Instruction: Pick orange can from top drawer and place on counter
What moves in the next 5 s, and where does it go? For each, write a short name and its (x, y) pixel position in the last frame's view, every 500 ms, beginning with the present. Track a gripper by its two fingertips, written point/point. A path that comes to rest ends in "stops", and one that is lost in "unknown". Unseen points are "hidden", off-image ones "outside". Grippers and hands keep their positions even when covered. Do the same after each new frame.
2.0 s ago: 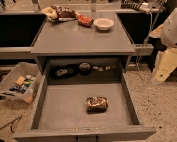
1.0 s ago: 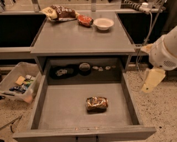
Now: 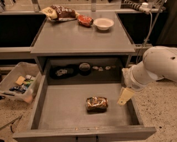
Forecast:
orange can: (97, 104) (97, 104) (97, 104) (97, 104) (97, 104) (97, 104) (97, 104) (97, 104) (97, 103) (96, 101) (98, 100)
robot gripper with yellow fingers: (119, 105)/(123, 70) (117, 107)/(119, 72) (108, 113)/(110, 79) (101, 118)/(102, 86) (93, 121)/(94, 89) (88, 119)/(90, 88) (89, 117)/(92, 87) (92, 114)/(94, 87) (92, 109)/(93, 93) (92, 106)/(93, 94) (94, 105)/(95, 93)

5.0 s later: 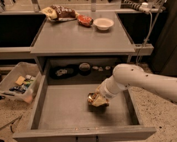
orange can: (98, 100) (102, 86) (104, 71) (102, 53) (101, 35) (94, 11) (84, 6) (77, 13) (77, 9) (80, 13) (83, 23)
robot gripper with yellow fingers: (94, 105)/(95, 93) (97, 91)/(98, 79) (98, 76)/(98, 63) (97, 59)/(96, 44) (95, 42)/(94, 25) (88, 19)/(87, 3) (79, 13)/(79, 0) (73, 18)/(72, 5) (72, 14)/(72, 2) (75, 18)/(76, 6) (79, 27)/(79, 17)

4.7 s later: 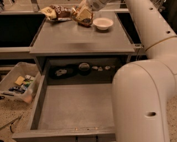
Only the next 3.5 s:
orange can: (82, 15) (84, 27) (83, 34) (80, 37) stops
robot gripper with yellow fingers: (77, 19)/(78, 8) (80, 31)/(80, 21) (79, 37)/(79, 28) (77, 41)/(77, 31) (76, 42)/(77, 32) (76, 41)/(77, 31) (75, 43)/(79, 28) (75, 46)/(80, 24)

